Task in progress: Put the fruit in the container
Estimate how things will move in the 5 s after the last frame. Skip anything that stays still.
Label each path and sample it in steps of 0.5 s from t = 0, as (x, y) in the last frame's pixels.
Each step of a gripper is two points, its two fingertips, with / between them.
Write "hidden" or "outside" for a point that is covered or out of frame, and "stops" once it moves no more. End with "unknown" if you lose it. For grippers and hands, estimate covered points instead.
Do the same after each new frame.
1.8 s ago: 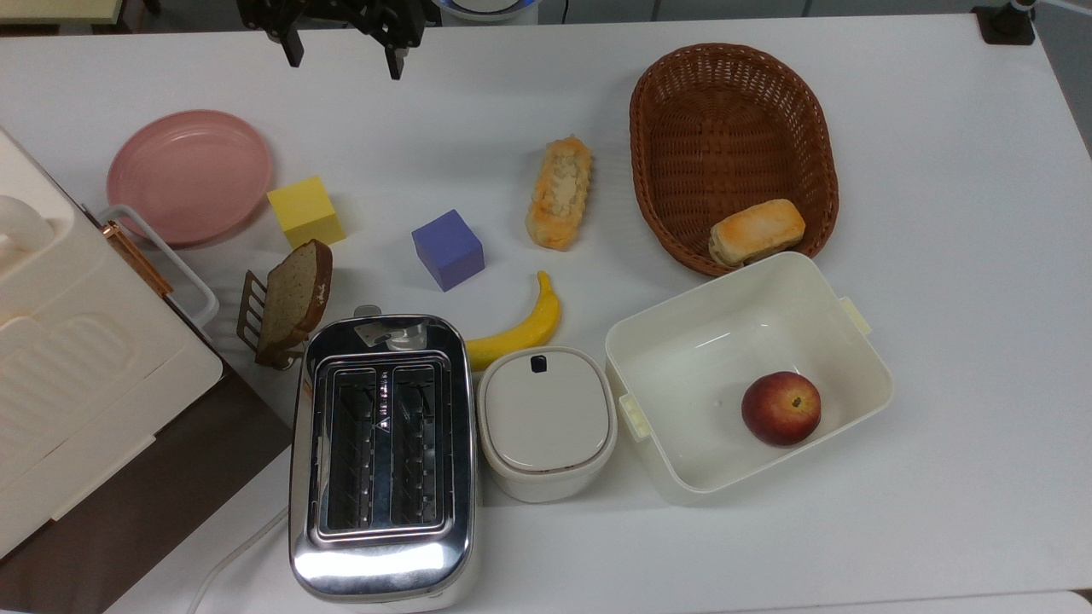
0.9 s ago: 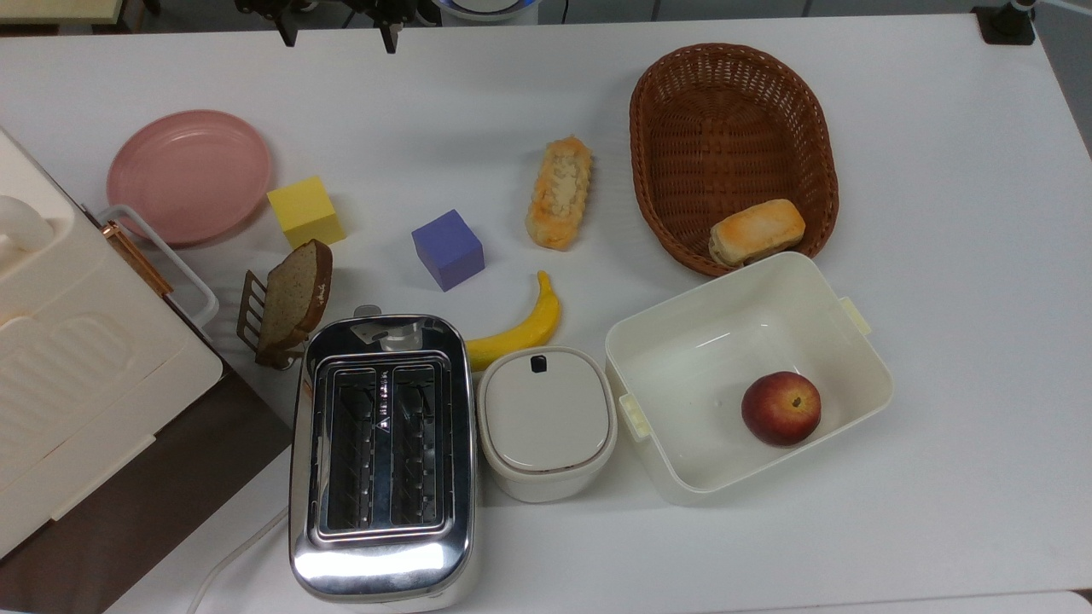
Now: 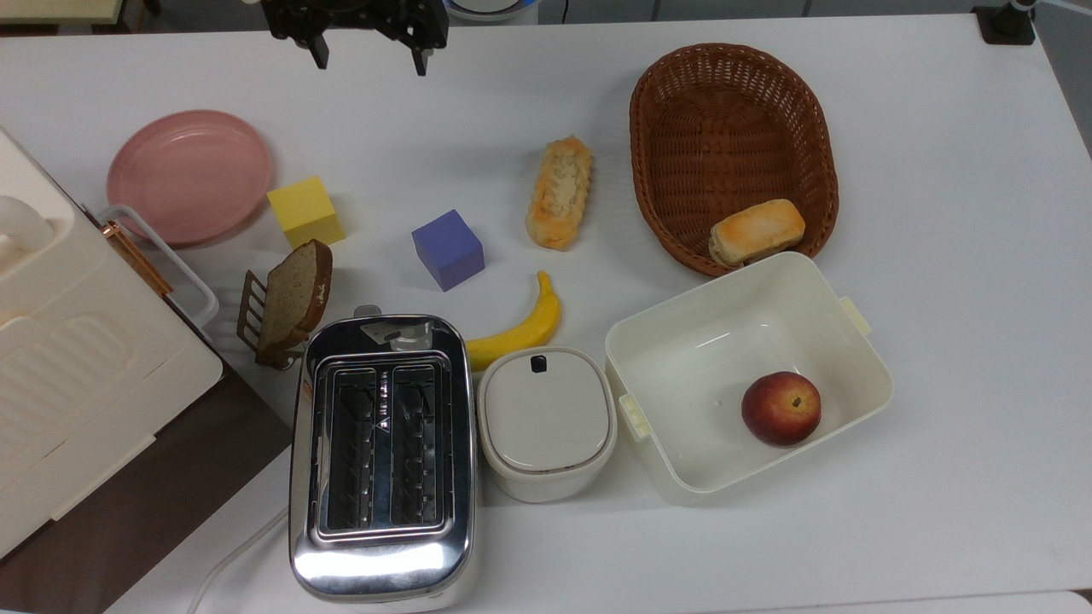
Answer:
gripper: (329, 64)/(418, 70) (345, 96)/(434, 108) (400, 165)/(479, 190) (454, 201)/(510, 247) (486, 245)/(540, 290) (484, 250)/(538, 295) (483, 266)/(537, 310) (491, 274)/(542, 314) (494, 278)/(543, 315) (487, 297)/(535, 336) (486, 302)/(530, 337)

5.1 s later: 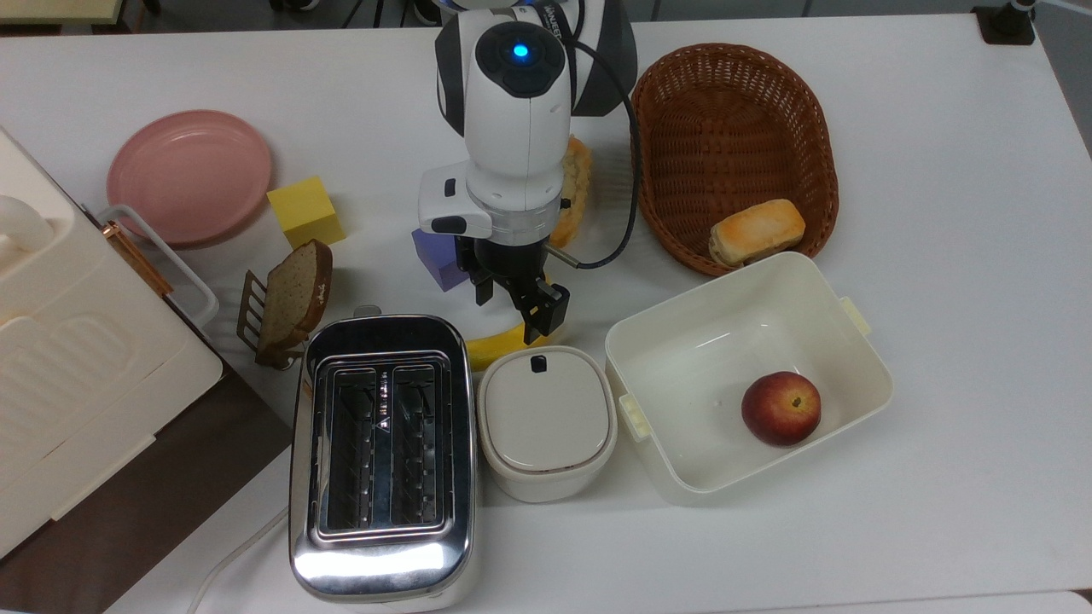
yellow banana: (514, 336) (507, 326) (501, 319) (491, 327) (487, 324) (548, 283) (574, 257) (652, 281) (719, 323) (725, 353) (716, 365)
gripper: (486, 302)/(530, 337) (483, 307)/(527, 343) (480, 312)/(523, 348) (487, 323)/(513, 344) (491, 317)/(515, 336) (562, 260)/(590, 278) (593, 227)/(626, 244) (669, 237)/(706, 250) (731, 302)/(770, 314) (730, 332)/(769, 343) (724, 338)/(761, 348)

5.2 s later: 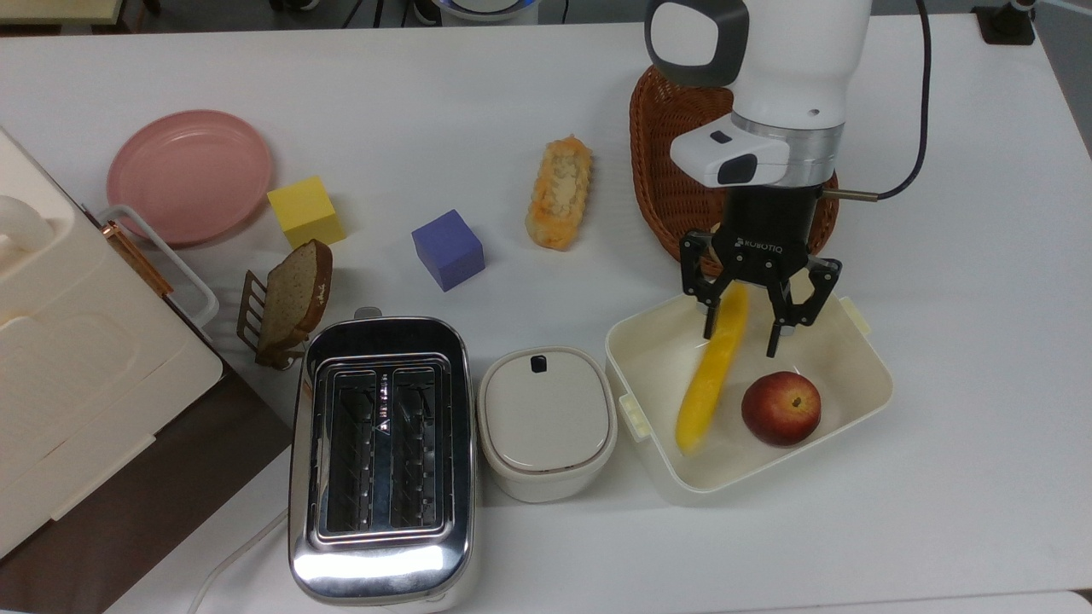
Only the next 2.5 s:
yellow banana: (712, 370) (720, 386) stops
gripper: (714, 336)/(767, 351) (694, 325)/(783, 350) (626, 201)/(718, 230) (478, 29)/(573, 54) (370, 9)/(464, 27) (352, 18)/(444, 35)

